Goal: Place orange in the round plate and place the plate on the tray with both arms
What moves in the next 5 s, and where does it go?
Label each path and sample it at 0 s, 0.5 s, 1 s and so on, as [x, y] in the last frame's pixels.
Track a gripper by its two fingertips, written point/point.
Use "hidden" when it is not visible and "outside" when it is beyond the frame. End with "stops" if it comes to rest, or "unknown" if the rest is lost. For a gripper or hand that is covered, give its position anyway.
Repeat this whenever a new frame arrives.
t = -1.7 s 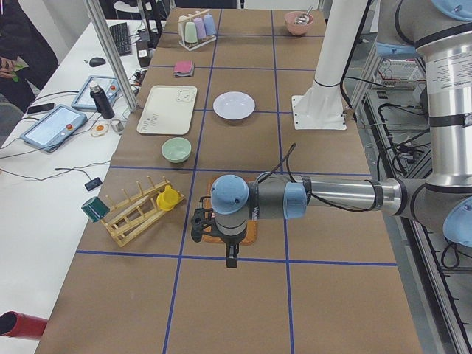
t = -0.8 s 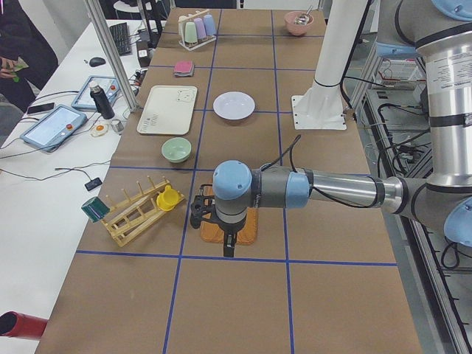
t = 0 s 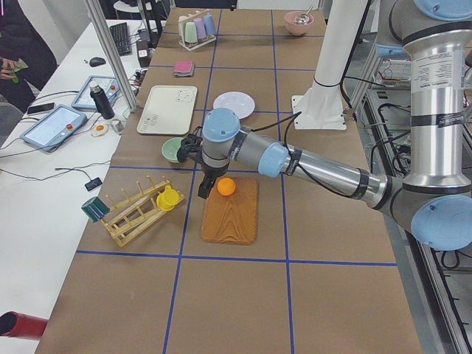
orange: [226, 187] [226, 187] [226, 187] [227, 185] [227, 181] [228, 177] [225, 154] [221, 120] [223, 101] [234, 103] [237, 103]
robot's left gripper: [205, 193]/[217, 172] [212, 185]/[220, 167] [214, 191]/[222, 175] [218, 191]/[225, 175] [219, 196]/[226, 181] [219, 190]/[225, 177] [213, 155]/[217, 143] [212, 119]/[213, 109] [222, 108]/[222, 98] [231, 109]/[232, 100] [228, 109]/[229, 97]

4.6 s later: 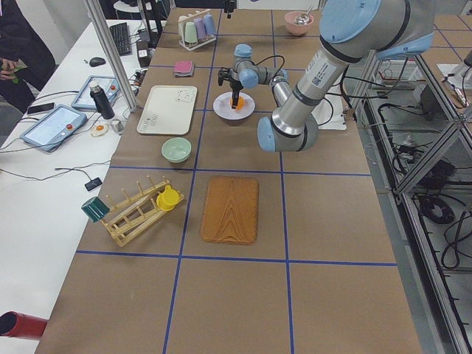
orange: [237, 103] [237, 103] [237, 103] [237, 103] [237, 103] [237, 103] [237, 103] [237, 103] [237, 103] [228, 106] [212, 104]
white round plate: [234, 105] [234, 105] [234, 105] [234, 105] [234, 105] [234, 105] [234, 105] [234, 105] [234, 105] [231, 105] [219, 100]
robot's left gripper: [233, 110]/[233, 100] [224, 111]/[225, 99] [202, 134]/[208, 122] [179, 178]/[192, 162] [183, 240]/[197, 217] [192, 265]/[201, 238] [199, 268]/[206, 241] stops
robot's right gripper: [230, 21]/[226, 16] [227, 21]/[225, 17] [220, 30]/[224, 30] [222, 42]/[228, 45] [233, 58]/[240, 63] [244, 76]/[250, 82] [242, 87]/[249, 93] [240, 93]/[246, 97] [236, 97]/[240, 99] [234, 97]/[235, 98] [226, 89]/[227, 89]

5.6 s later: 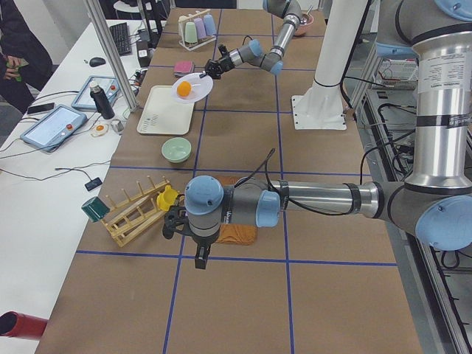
orange: [184, 89] [167, 99] [162, 104] stops
white round plate: [192, 88] [174, 97] [168, 102] stops
robot's left gripper: [202, 263]/[209, 236] [203, 260]/[209, 232] [202, 257]/[209, 230] [205, 259]/[212, 231] [209, 258]/[215, 230] [223, 261]/[228, 233] [229, 261]/[233, 233] [234, 260]/[236, 232] [233, 260]/[235, 233] [232, 259]/[235, 232] [231, 256]/[234, 229]
robot's right gripper: [202, 78]/[203, 79] [179, 87]/[180, 87] [178, 90]/[182, 93] [194, 86]/[200, 83] [199, 58]/[201, 50] [209, 23]/[207, 16] [227, 7]/[226, 1] [237, 8]/[236, 2] stops

